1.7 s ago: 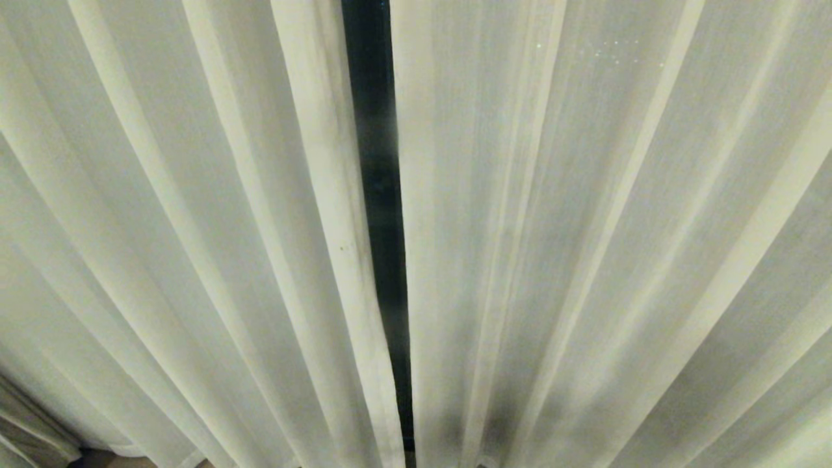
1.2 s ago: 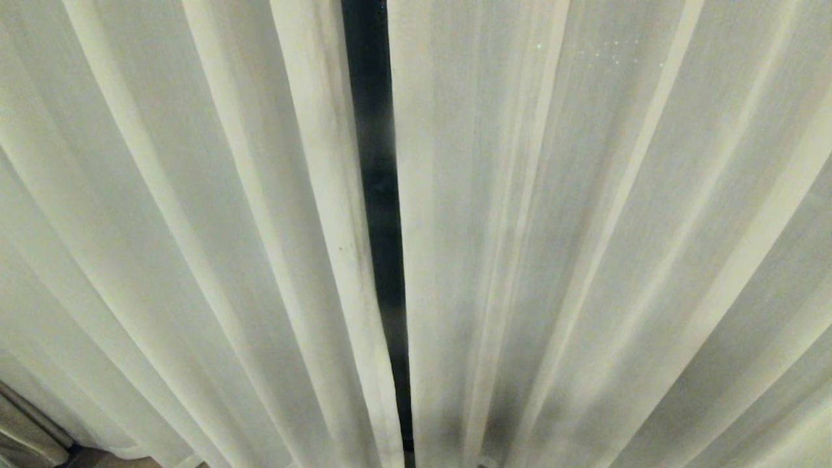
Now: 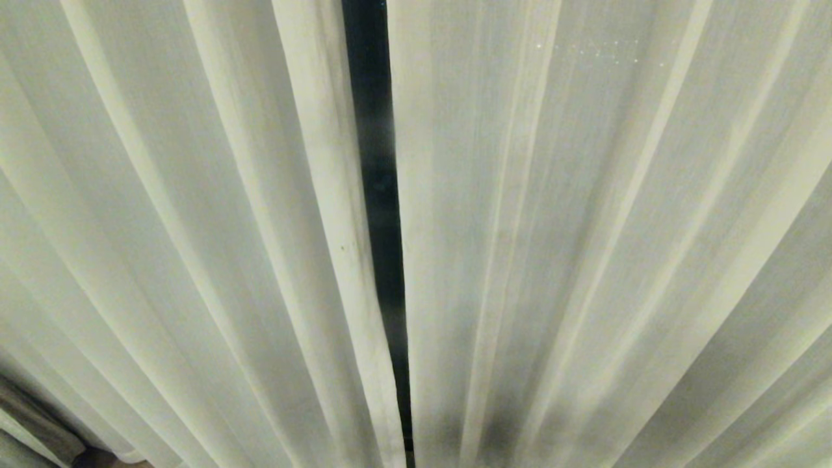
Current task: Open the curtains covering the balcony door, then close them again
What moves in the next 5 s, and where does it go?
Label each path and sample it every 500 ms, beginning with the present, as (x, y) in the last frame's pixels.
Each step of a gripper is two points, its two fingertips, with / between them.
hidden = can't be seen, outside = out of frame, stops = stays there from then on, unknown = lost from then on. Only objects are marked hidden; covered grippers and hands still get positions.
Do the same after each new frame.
left gripper: outside outside outside outside outside outside (66, 170)/(68, 178) (149, 128)/(150, 135) (244, 80)/(244, 86) (326, 34)/(326, 39) (352, 22)/(352, 27)

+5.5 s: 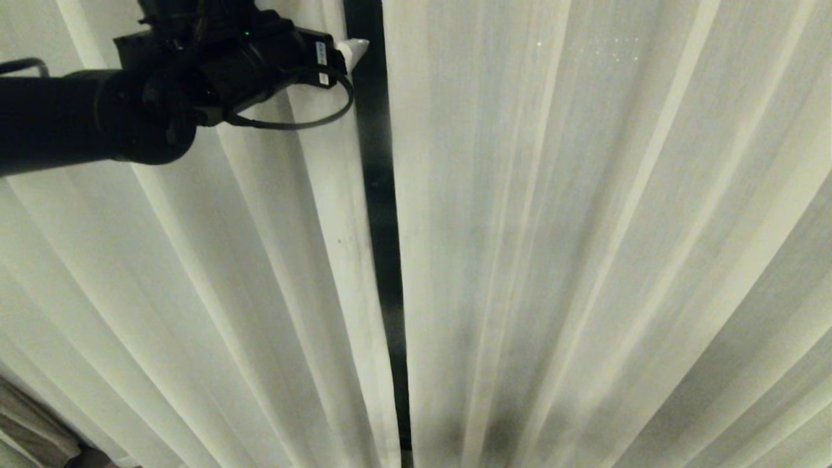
white sheer curtain panel: (190, 234) (190, 234) (189, 234) (183, 234) (178, 235) (175, 236) (164, 239) (156, 239) stops
left gripper: (368, 40)/(368, 44) (365, 44)/(365, 48) (341, 32)/(341, 37) (312, 17)/(312, 23) (300, 11)/(300, 16) (281, 20)/(281, 25) (238, 38)/(238, 43) (213, 38)/(213, 43) (195, 41)/(195, 46) (188, 45)/(188, 50) (189, 48)/(189, 53)

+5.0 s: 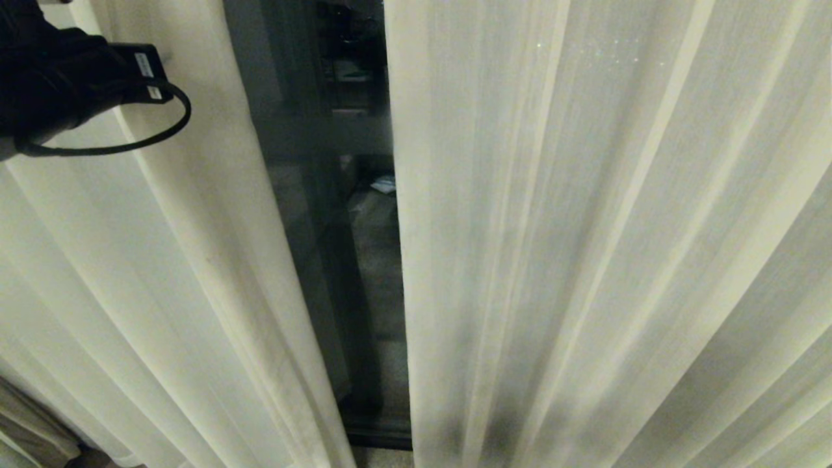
white sheer curtain panel: (150, 241) (150, 241) (153, 241) (159, 240) (161, 235) (164, 228) (173, 224) (184, 222) stops
left gripper: (189, 48)/(189, 53) (188, 48)/(188, 53) (186, 45)/(186, 51) (188, 49)/(188, 54) (186, 52)/(186, 58) (178, 54)/(178, 59) (172, 56)/(172, 61) (172, 56)/(172, 61) (173, 57)/(173, 62) (167, 58)/(167, 63) (137, 54)/(137, 59)

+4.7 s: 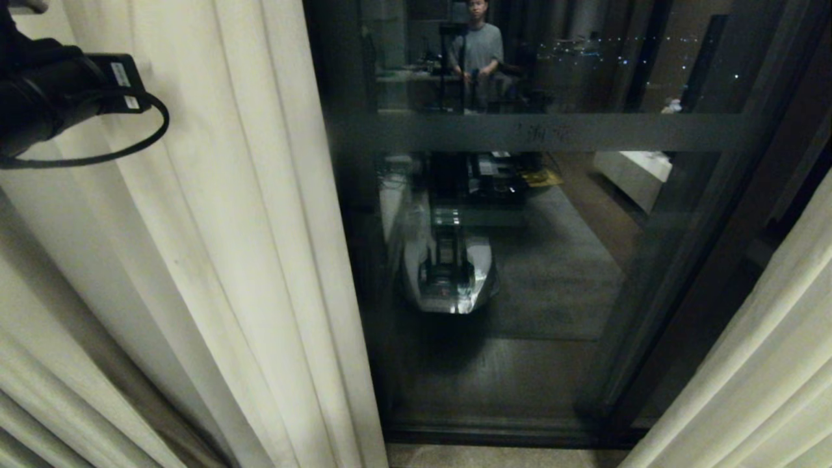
white sheer curtain panel: (190, 217) (188, 217) (185, 218) (176, 222) (155, 229) (125, 246) (110, 256) (103, 261) stops
left gripper: (164, 58)/(164, 64) (123, 52)/(123, 57) (83, 47)/(83, 52) (42, 55)/(42, 61) outside outside outside outside outside outside outside

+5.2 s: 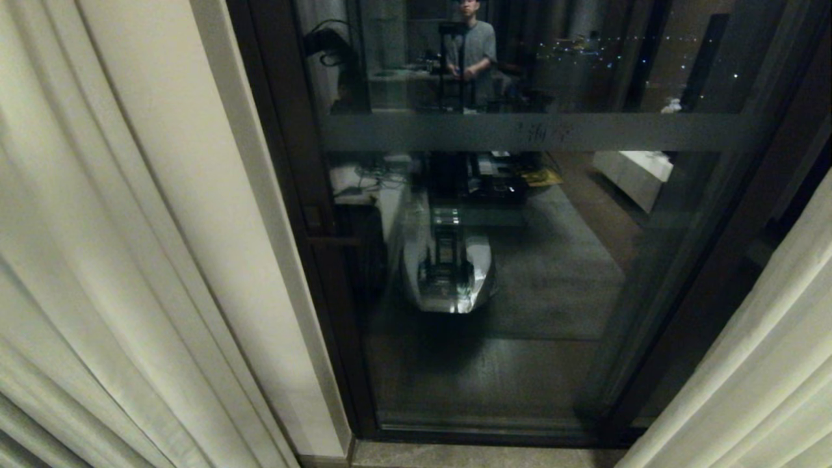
left gripper: outside outside outside outside (21, 251)/(23, 257) (94, 322)/(98, 329) (62, 424)/(68, 432) outside outside outside outside

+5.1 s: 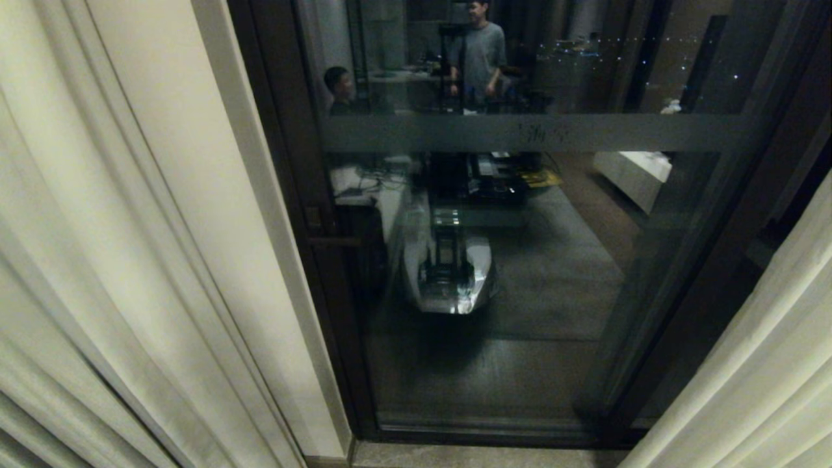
white sheer curtain panel: (105, 257) (105, 257) (105, 257) (105, 257) (105, 257) (105, 257) (105, 257) (104, 257) (99, 262) (89, 275) (79, 292)

